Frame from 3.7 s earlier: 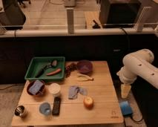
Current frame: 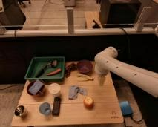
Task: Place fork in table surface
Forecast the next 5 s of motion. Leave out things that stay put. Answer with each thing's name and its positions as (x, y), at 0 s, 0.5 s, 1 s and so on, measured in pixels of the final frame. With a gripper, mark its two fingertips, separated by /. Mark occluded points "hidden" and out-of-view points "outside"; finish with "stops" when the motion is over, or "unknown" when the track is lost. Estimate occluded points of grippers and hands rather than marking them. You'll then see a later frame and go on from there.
robot's right gripper: (100, 84)/(94, 69) (92, 88)/(84, 73) (81, 93)/(70, 79) (74, 95)/(60, 83) (66, 97)/(50, 88) (61, 99)/(44, 91) (55, 100)/(39, 92) (50, 100)/(33, 92) (47, 99)/(31, 92) (46, 98)/(30, 90) (46, 98)/(30, 90)

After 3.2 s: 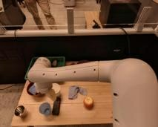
white cup: (55, 90) (55, 90) (55, 90) (55, 90) (55, 90) (55, 90) (55, 90) (56, 90) (60, 91) (64, 92) (68, 93)
robot's right gripper: (53, 100)/(36, 92) (48, 100)/(32, 92) (47, 98)/(30, 91) (46, 98)/(30, 90) (45, 98)/(30, 90) (42, 97)/(32, 92) (39, 93)/(37, 93) (39, 91)/(38, 91) (41, 87)/(39, 87) (43, 83)/(42, 83) (48, 80)/(47, 79)

